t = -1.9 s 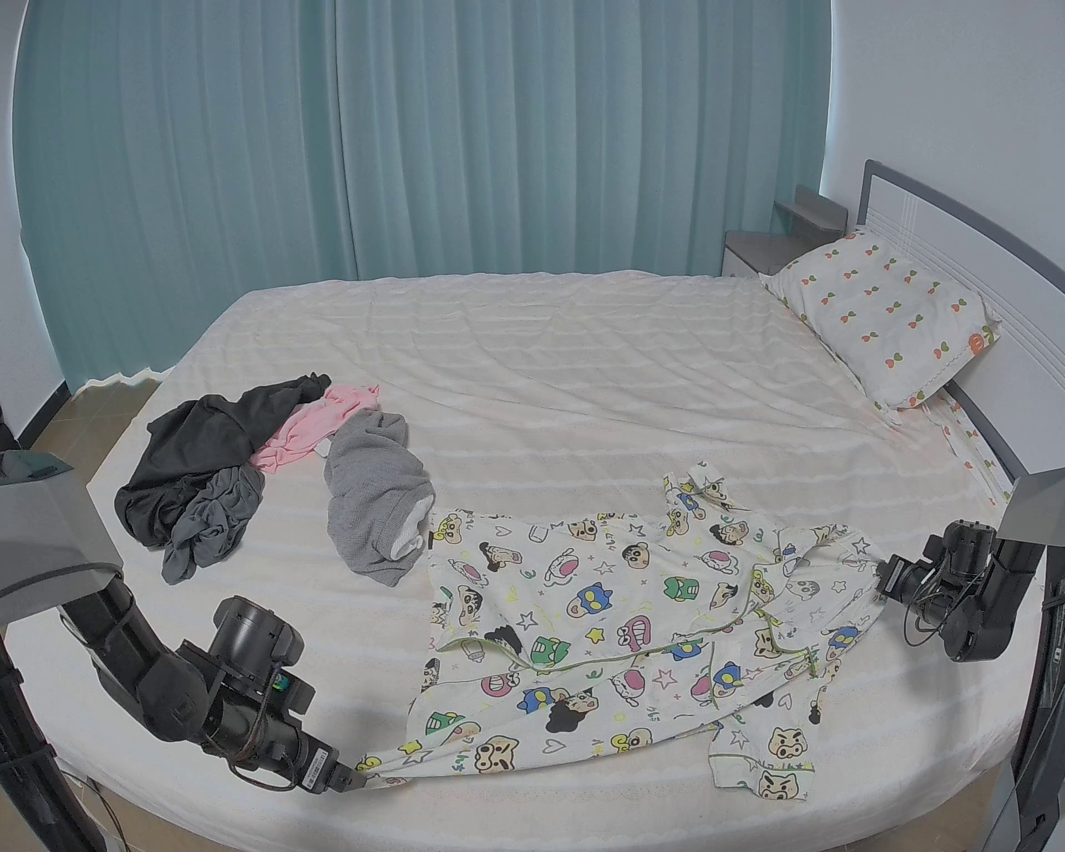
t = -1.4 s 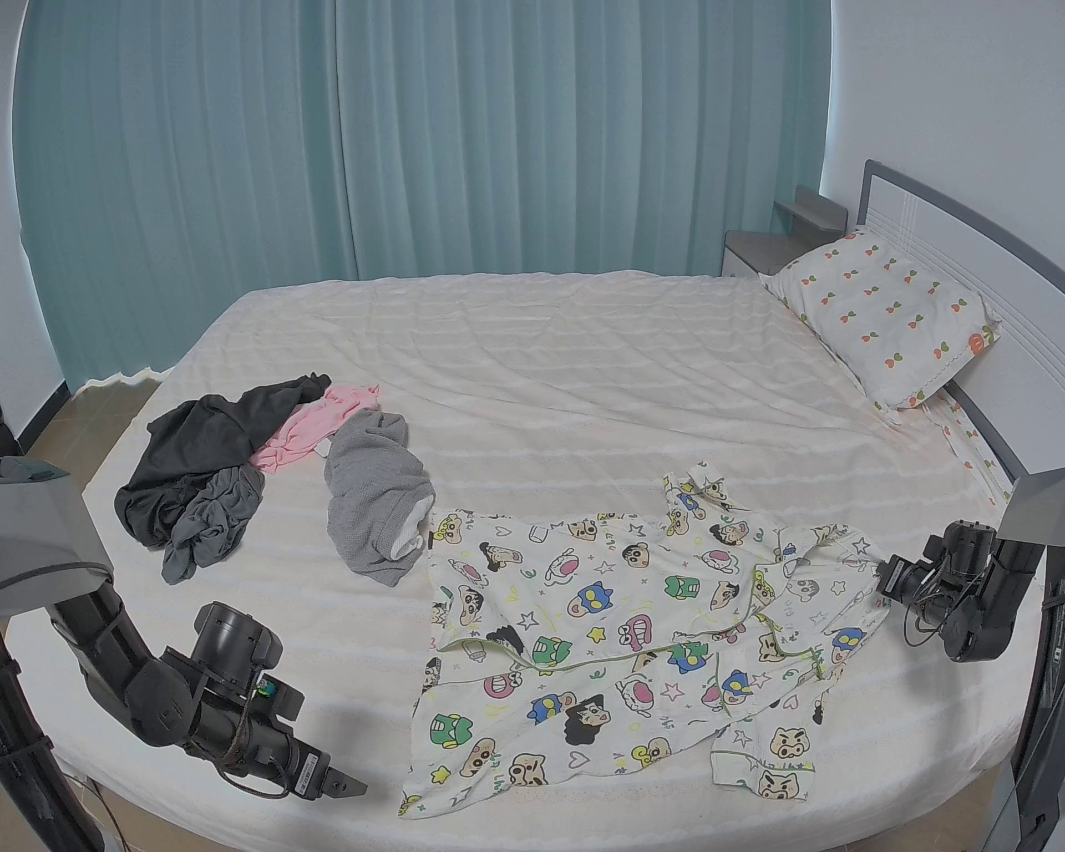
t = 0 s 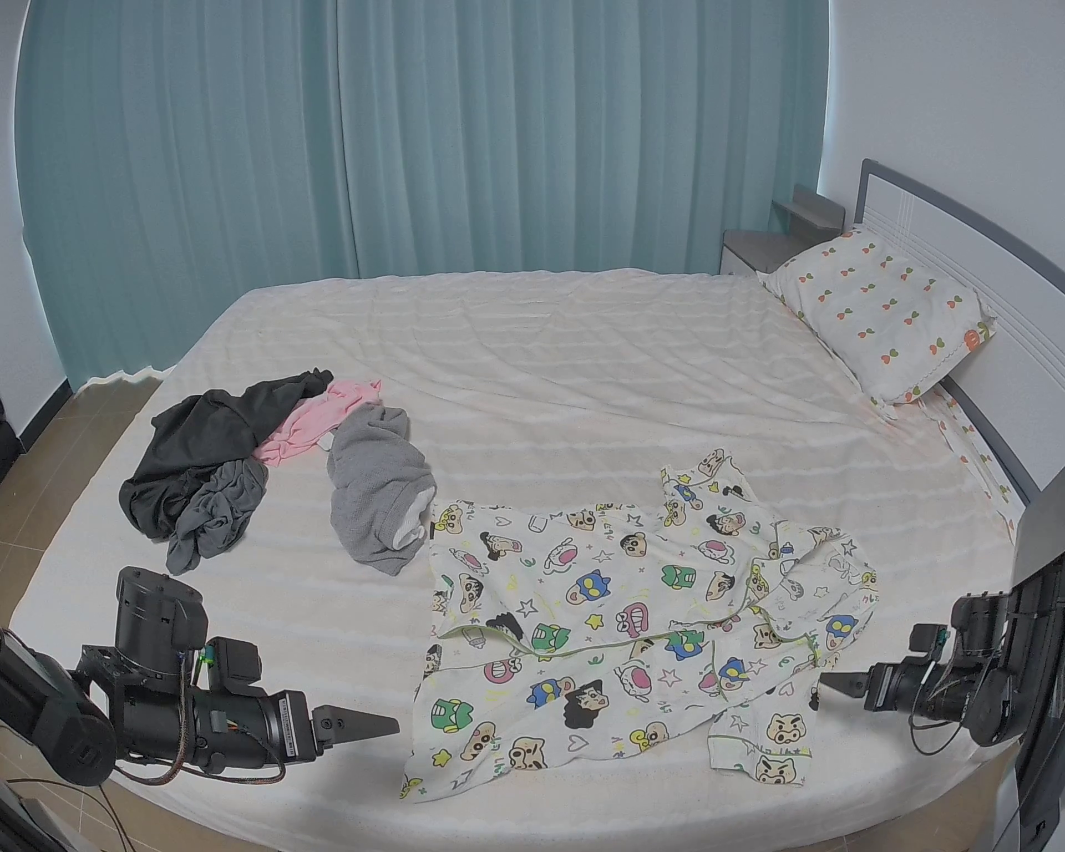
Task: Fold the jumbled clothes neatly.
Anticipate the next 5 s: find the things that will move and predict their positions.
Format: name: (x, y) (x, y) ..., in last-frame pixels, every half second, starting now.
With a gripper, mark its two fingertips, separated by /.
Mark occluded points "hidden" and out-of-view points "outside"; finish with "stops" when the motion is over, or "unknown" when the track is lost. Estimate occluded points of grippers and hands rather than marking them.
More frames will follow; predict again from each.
white cartoon-print pajama shirt: (624, 629) (621, 589) (619, 584) (622, 587) (628, 593) (635, 600) (642, 605) stops
robot's left gripper: (330, 745)/(395, 730) (332, 750)/(397, 735) (336, 738)/(400, 723) (339, 747)/(404, 730) (341, 731)/(407, 704) (345, 686)/(413, 653) (370, 671)/(443, 642) (396, 651)/(468, 627) (408, 647)/(479, 624) (439, 638)/(442, 637) (426, 600)/(429, 599)
robot's right gripper: (814, 685)/(860, 684) (764, 719)/(813, 714) (746, 697)/(791, 695) (778, 709)/(780, 709) (829, 725)/(831, 725) (848, 752)/(850, 752) (864, 757)/(866, 756) stops

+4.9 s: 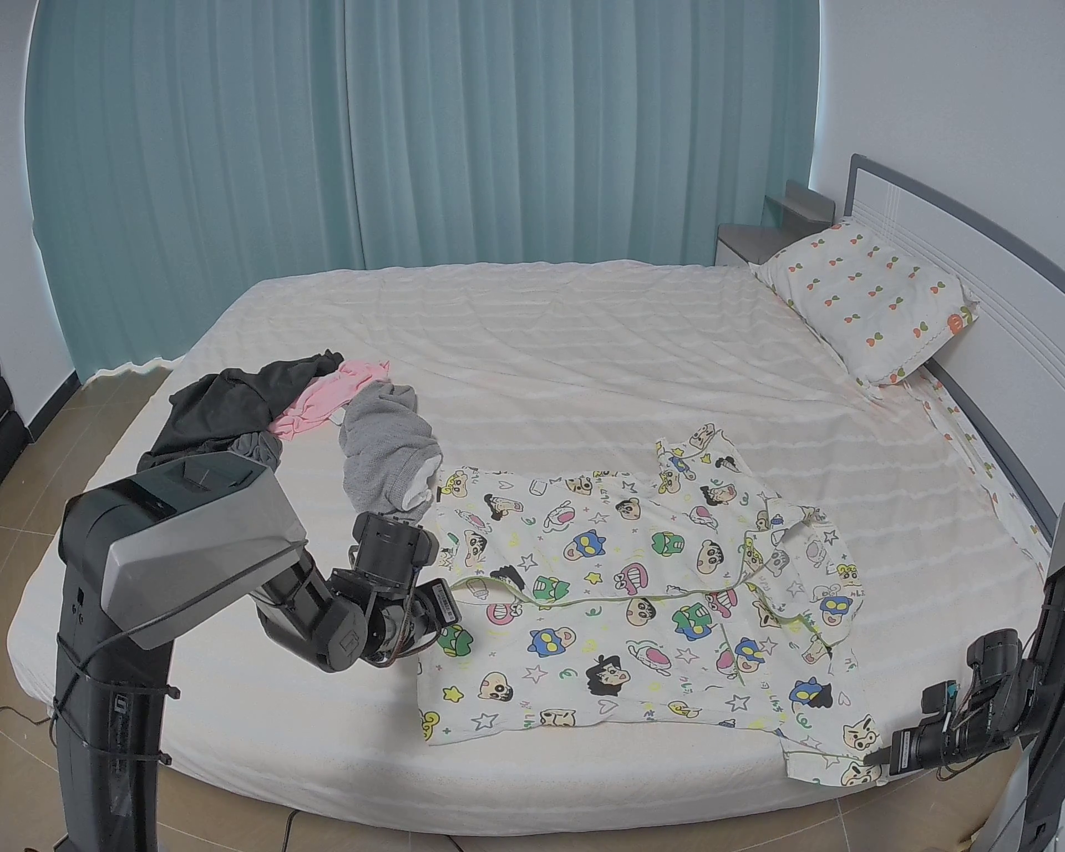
robot's left gripper: (428, 608)/(431, 607) (412, 565)/(415, 564) (414, 568)/(417, 567) (425, 534)/(428, 533) (403, 546)/(452, 521) (386, 601)/(453, 575) (423, 652)/(498, 652) (438, 670)/(511, 680) (443, 674)/(515, 684) (435, 668)/(507, 679) (454, 673)/(503, 681)

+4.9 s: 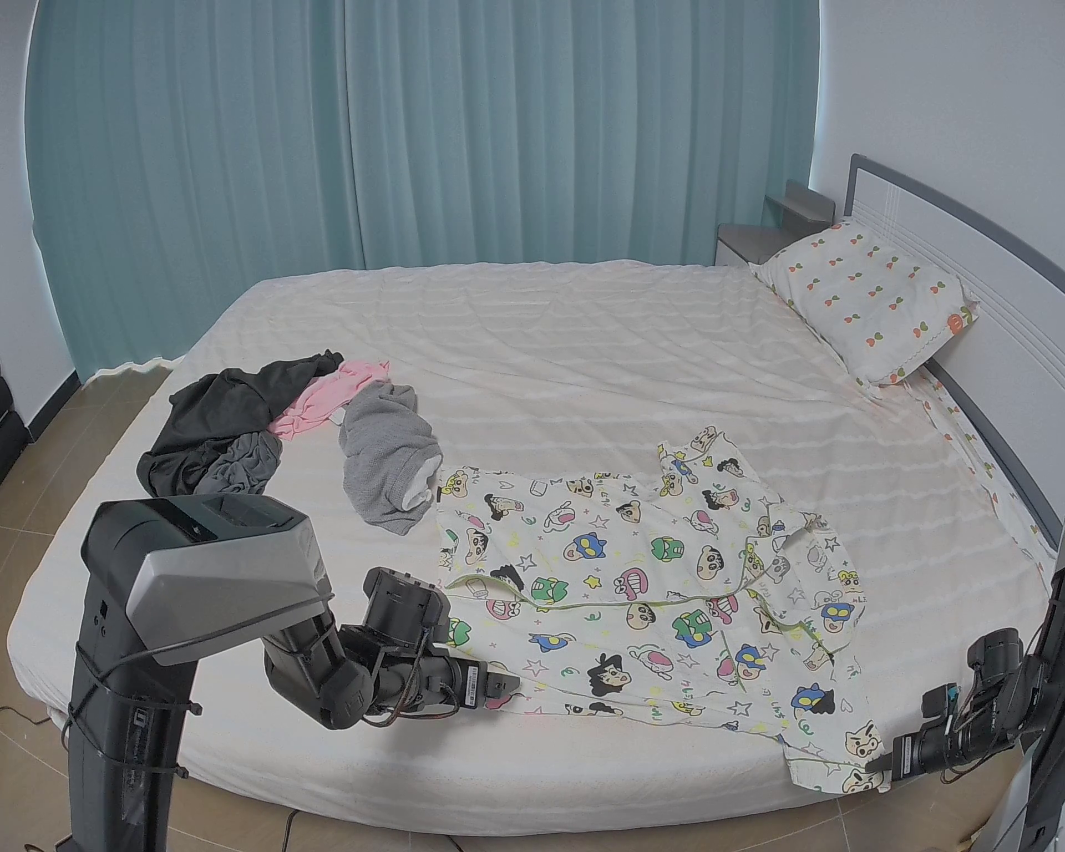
white cartoon-print pajama shirt: (647, 606) (648, 603) (649, 601) (652, 569) (655, 537) (653, 531) (649, 532) (641, 554) (627, 603) (619, 631) (621, 636)
robot's left gripper: (445, 671)/(511, 681) (466, 682)/(469, 682) (448, 641)/(452, 641) (413, 596)/(416, 595) (408, 501)/(412, 500) (402, 452)/(406, 451) (389, 453)/(393, 452) (364, 582)/(368, 581) (360, 680)/(364, 680) (353, 740)/(357, 740) (379, 698)/(383, 698)
robot's right gripper: (868, 770)/(871, 770) (868, 770)/(871, 769) (868, 763)/(870, 763) (885, 695)/(887, 695) (915, 563)/(916, 564) (918, 526)/(919, 527) (921, 527)/(923, 528) (910, 600)/(911, 601) (887, 697)/(888, 696) (872, 745)/(874, 745) (871, 715)/(873, 714)

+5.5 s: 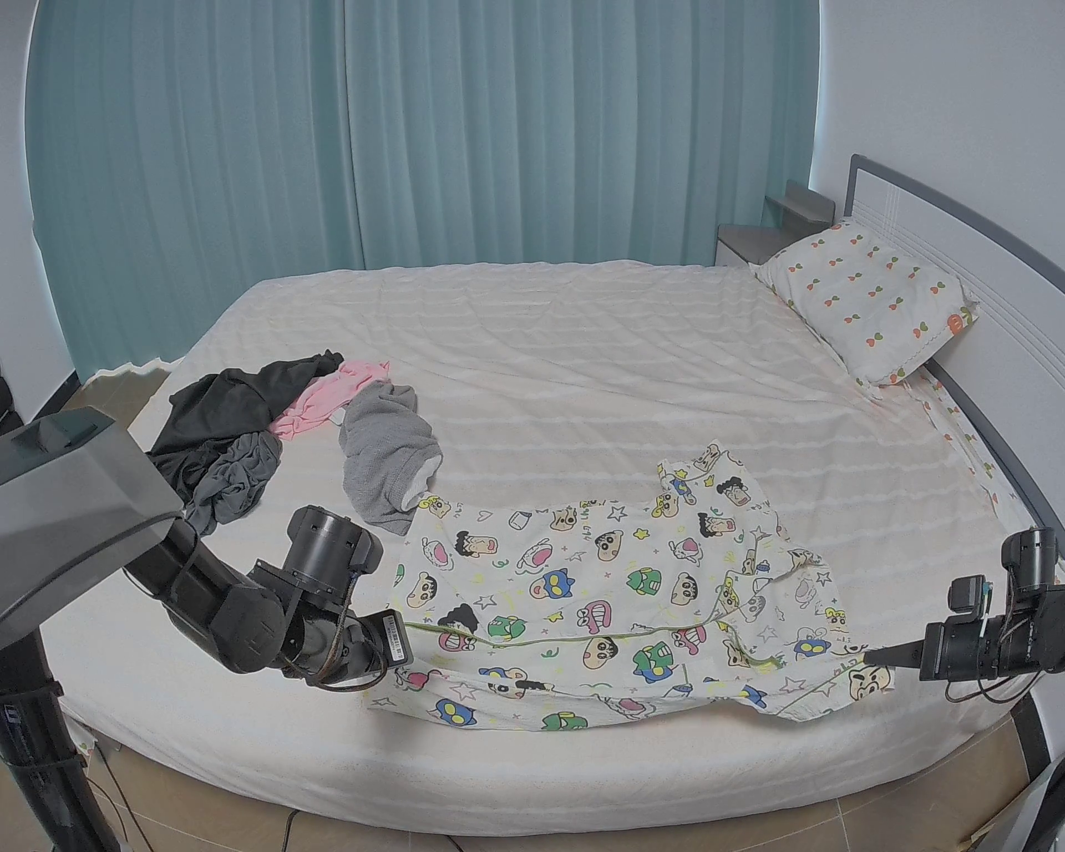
robot's left gripper: (385, 657)/(389, 656) (389, 633)/(392, 632) (405, 620)/(409, 618) (404, 621)/(414, 617) (355, 619)/(418, 586) (335, 614)/(388, 565) (352, 627)/(391, 566) (361, 661)/(401, 603) stops
robot's right gripper: (866, 654)/(867, 654) (853, 627)/(855, 628) (840, 612)/(842, 613) (830, 610)/(836, 612) (835, 595)/(869, 611) (825, 574)/(854, 618) (774, 611)/(813, 647) (763, 646)/(805, 681) (755, 638)/(796, 674) (764, 625)/(802, 663) (785, 638)/(792, 645)

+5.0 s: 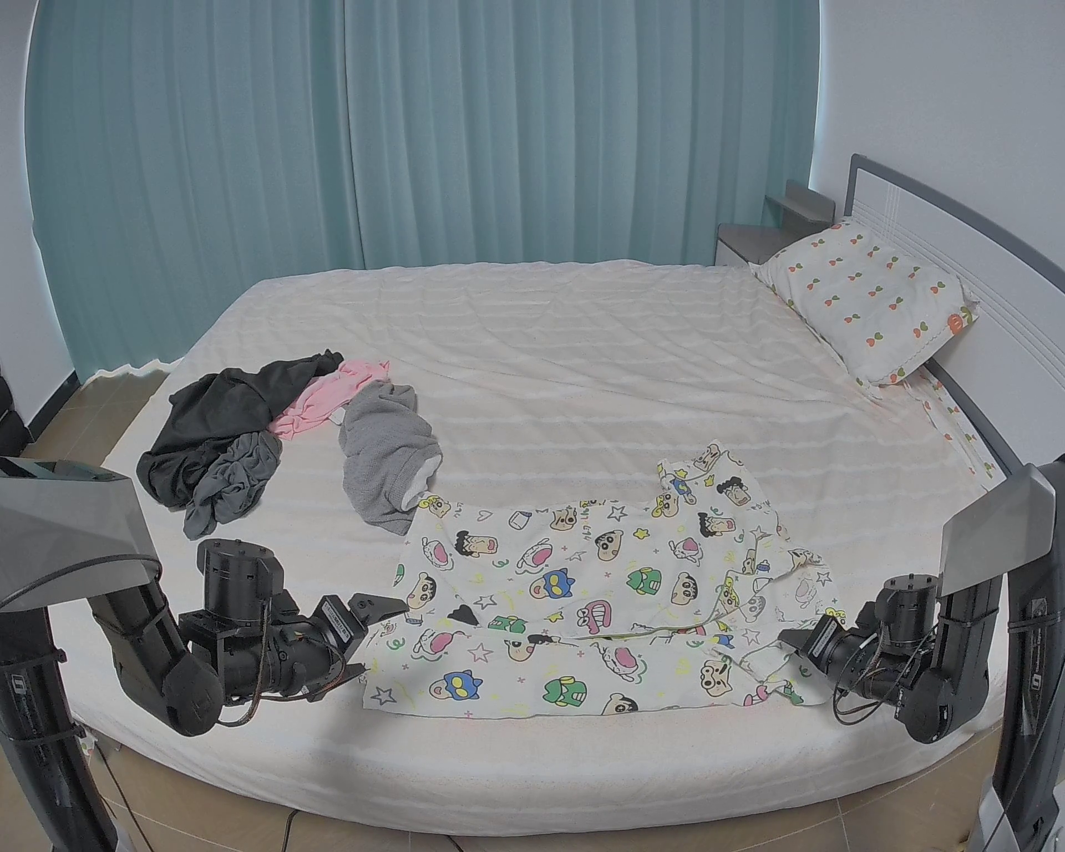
white cartoon-print pajama shirt: (607, 604) (607, 604) (607, 604) (607, 606) (607, 606) (607, 606) (607, 606) (607, 606) (608, 612) (610, 641) (613, 650)
robot's left gripper: (362, 666)/(404, 609) (362, 666)/(404, 609) (362, 666)/(403, 610) (362, 666)/(404, 610) (362, 667)/(404, 610) (363, 666)/(405, 610) (364, 669)/(408, 616) (365, 662)/(407, 606) (369, 644)/(404, 586) stops
robot's right gripper: (785, 638)/(792, 645) (785, 634)/(787, 636) (784, 661)/(786, 663) (780, 683)/(782, 684) (756, 679)/(805, 712) (751, 651)/(801, 684) (761, 612)/(806, 647) (769, 618)/(812, 653) (783, 587)/(825, 625) stops

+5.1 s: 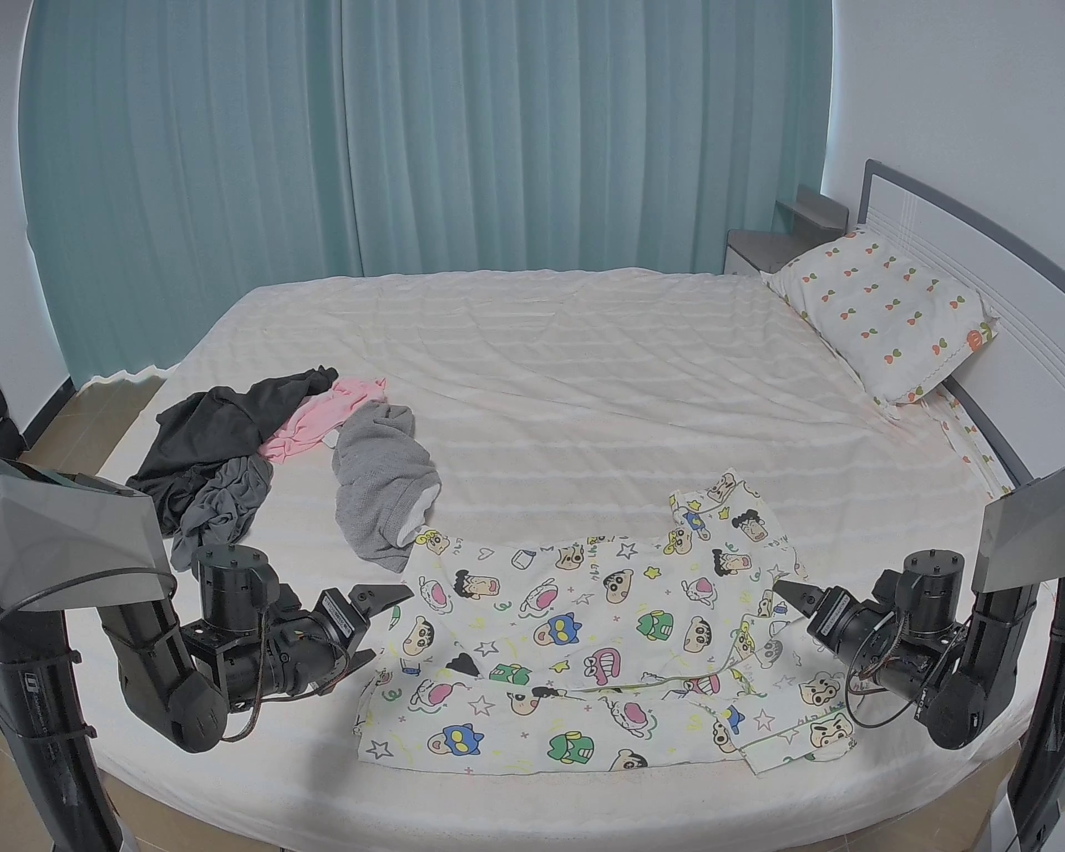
white cartoon-print pajama shirt: (614, 652) (592, 652) (585, 664) (587, 693) stops
robot's left gripper: (371, 651)/(406, 593) (371, 651)/(408, 594) (372, 652)/(409, 595) (368, 605)/(407, 555) (354, 593)/(408, 565) (367, 596)/(421, 575) (396, 592)/(409, 587) (392, 589)/(395, 588) (377, 590)/(380, 589) (372, 593)/(375, 592) (375, 599)/(378, 598)
robot's right gripper: (779, 586)/(821, 623) (778, 587)/(821, 624) (776, 588)/(819, 624) (776, 591)/(819, 627) (772, 597)/(816, 633) (770, 603)/(815, 638) (769, 597)/(813, 632) (759, 568)/(806, 601) (749, 523)/(797, 555) (729, 536)/(777, 560) (715, 552)/(761, 572)

